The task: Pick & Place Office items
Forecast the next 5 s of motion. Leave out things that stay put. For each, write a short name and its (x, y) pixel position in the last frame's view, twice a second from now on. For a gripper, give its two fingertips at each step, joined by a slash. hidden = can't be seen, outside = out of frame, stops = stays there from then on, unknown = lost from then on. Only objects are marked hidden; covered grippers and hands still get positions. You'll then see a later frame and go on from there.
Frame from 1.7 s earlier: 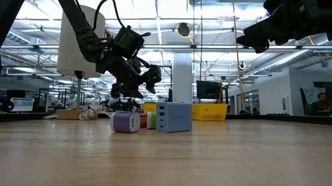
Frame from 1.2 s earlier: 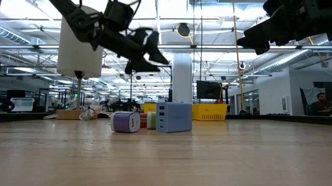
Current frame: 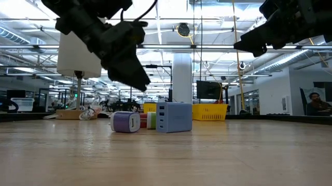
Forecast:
red charger: (149, 120) (149, 120) (149, 120) (149, 120) (149, 117) (151, 112) (162, 76) (168, 58) (171, 54) stops
robot's left gripper: (146, 89)/(149, 82) (136, 115)/(143, 113) (136, 118)/(142, 117) (138, 123)/(141, 124) (147, 125)/(147, 129) (145, 110)/(148, 117) (155, 73)/(159, 77) (162, 56)/(166, 61) (164, 51)/(169, 55) stops
robot's right gripper: (242, 38)/(234, 46) (241, 37)/(234, 45) (241, 37)/(234, 44) (241, 37)/(234, 44) (241, 37)/(234, 44) (241, 37)/(234, 44) (241, 37)/(234, 45) (223, 46)/(219, 55) (202, 42)/(200, 61) (183, 40)/(181, 60) (176, 48)/(175, 66)

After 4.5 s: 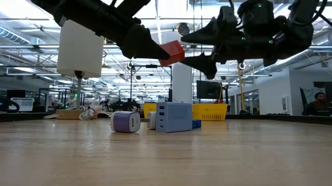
red charger: (171, 54) (170, 55) (170, 56) (170, 56) (171, 53) (187, 47) (209, 54) (219, 67) (217, 79) (213, 92) (215, 99)
robot's left gripper: (164, 51)/(169, 55) (164, 52)/(168, 57) (163, 53)/(168, 58) (163, 51)/(169, 53) (162, 44)/(167, 40) (131, 19)/(131, 10) (115, 33)/(115, 23) (101, 44)/(99, 33) (100, 44)/(99, 35) stops
robot's right gripper: (183, 40)/(181, 60) (176, 48)/(175, 66) (176, 53)/(175, 62) (176, 54)/(176, 61) (177, 56)/(176, 63) (191, 43)/(189, 50) (216, 48)/(217, 53) (221, 67)/(223, 70) (218, 77)/(222, 78) (215, 93)/(219, 93) (214, 96)/(219, 96)

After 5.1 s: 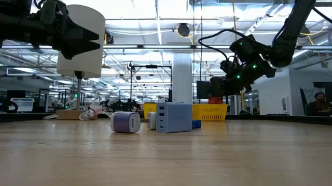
small dark blue box: (192, 124) (192, 124) (192, 124) (192, 124) (192, 124) (192, 124) (191, 124) (195, 125) (196, 125) (199, 121) (204, 109)
grey-blue multiport charger: (174, 117) (174, 117) (174, 117) (174, 117) (174, 117) (173, 116) (168, 111) (168, 117) stops
robot's right gripper: (214, 96)/(219, 96) (213, 96)/(218, 96) (200, 79)/(203, 82) (199, 55)/(196, 63) (210, 44)/(202, 52) (199, 85)/(189, 85) (194, 125)/(182, 121) (209, 130)/(197, 128) (205, 128)/(199, 126) (204, 128)/(199, 126) (217, 100)/(212, 100)

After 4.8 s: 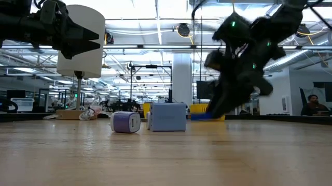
small dark blue box: (202, 116) (207, 98) (211, 80) (208, 71) (204, 65) (200, 58) (199, 54) (198, 52) (196, 54) (195, 56) (191, 55)
robot's left gripper: (100, 44)/(99, 35) (101, 40)/(99, 29) (101, 34)/(99, 19) (114, 60)/(118, 44) (168, 48)/(174, 31) (188, 58)/(197, 43) (189, 58)/(197, 42) (189, 58)/(197, 42) (191, 55)/(199, 39) (190, 61)/(199, 45) (192, 58)/(196, 50)
robot's right gripper: (213, 117)/(208, 116) (223, 86)/(219, 88) (224, 81)/(220, 83) (210, 66)/(208, 66) (209, 71)/(208, 67) (207, 63)/(206, 59) (205, 59)/(205, 55) (204, 56)/(204, 53) (203, 59)/(202, 56) stops

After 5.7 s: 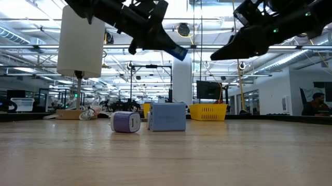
small dark blue box: (176, 51) (157, 71) (156, 81) (162, 93) hidden hidden hidden hidden hidden hidden hidden
grey-blue multiport charger: (168, 117) (168, 117) (168, 117) (168, 117) (168, 117) (168, 117) (168, 117) (168, 117) (170, 117) (170, 117) (161, 116)
robot's left gripper: (172, 49)/(174, 47) (154, 68)/(156, 66) (154, 78)/(156, 77) (158, 90)/(160, 89) (160, 95)/(164, 93) (158, 95)/(165, 93) (174, 83)/(181, 73) (163, 75)/(162, 68) (167, 105)/(169, 97) (154, 120)/(158, 118) (150, 118)/(151, 123)
robot's right gripper: (211, 57)/(211, 57) (223, 44)/(220, 48) (226, 51)/(222, 56) (229, 47)/(225, 53) (229, 48)/(225, 53) (230, 55)/(226, 60) (229, 58)/(226, 62) (228, 57)/(225, 61) (226, 52)/(223, 56) stops

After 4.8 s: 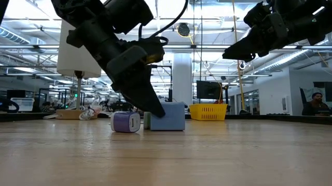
grey-blue multiport charger: (168, 116) (150, 116) stops
robot's left gripper: (155, 119)/(158, 118) (132, 122)/(135, 130) (131, 110)/(135, 116) (135, 102)/(140, 107) (152, 107)/(153, 111) (150, 114)/(148, 118) (147, 116)/(144, 119) (147, 117)/(146, 119) (145, 122)/(145, 124) stops

